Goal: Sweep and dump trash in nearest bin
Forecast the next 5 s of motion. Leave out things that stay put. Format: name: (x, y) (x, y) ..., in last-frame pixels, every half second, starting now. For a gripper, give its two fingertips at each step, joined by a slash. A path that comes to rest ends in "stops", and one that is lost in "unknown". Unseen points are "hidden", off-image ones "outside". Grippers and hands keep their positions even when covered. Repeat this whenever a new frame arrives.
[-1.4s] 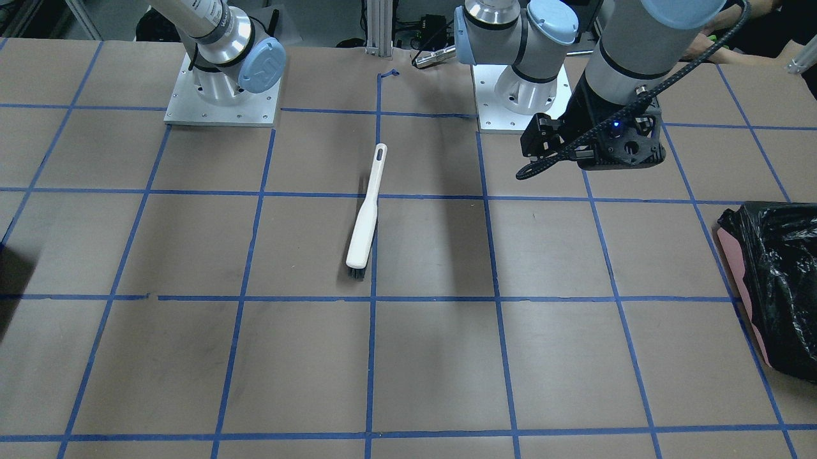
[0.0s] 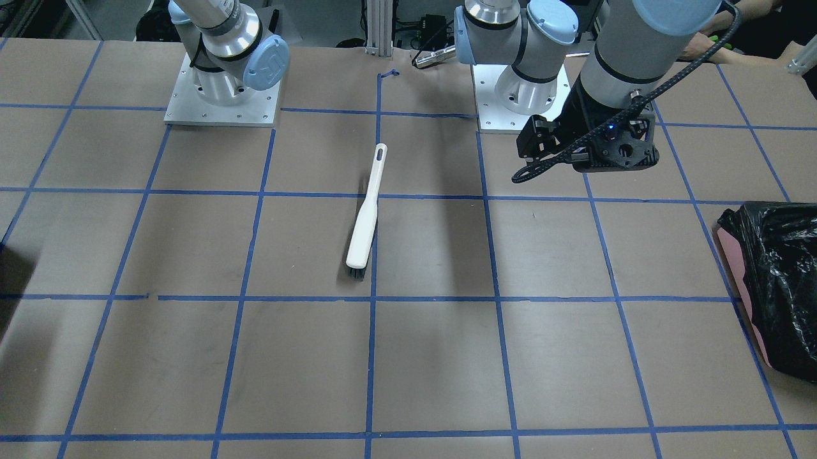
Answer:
white plastic dustpan: hidden hidden (10, 266) (30, 287) (69, 327) (122, 361) (212, 378) (274, 379) (332, 377) (367, 376) (365, 375)
robot's left gripper: (590, 165)/(532, 168) (590, 166)/(532, 168) (590, 165)/(532, 168) (592, 166)/(534, 169) (586, 182)/(528, 183) (579, 183)/(521, 183) stops
robot's right gripper: outside outside outside outside outside (88, 265)/(63, 275) (218, 289)/(196, 294) (310, 297)/(291, 301) (358, 291)/(340, 294) (366, 292)/(348, 294) (367, 292)/(349, 294)

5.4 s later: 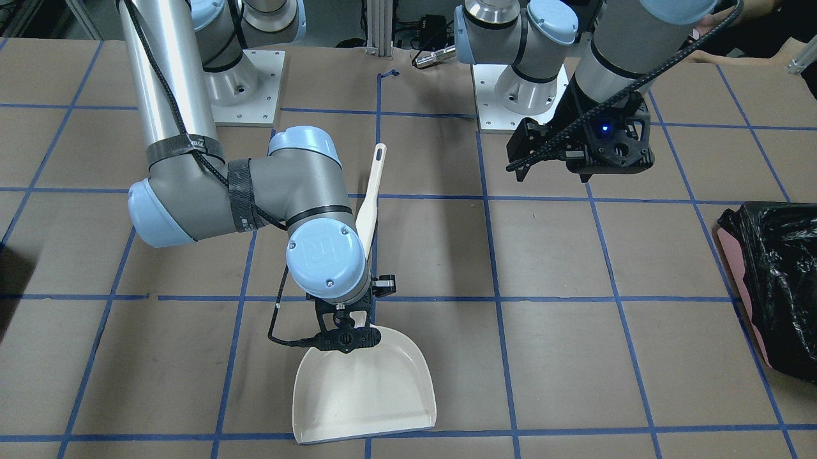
robot's right gripper: (367, 292)/(349, 294) (369, 292)/(352, 293) (371, 291)/(354, 292) (382, 291)/(342, 291) (377, 286)/(325, 285) (328, 217)/(267, 213) (309, 156)/(248, 151) (262, 167)/(194, 166) (250, 165)/(180, 165) stops

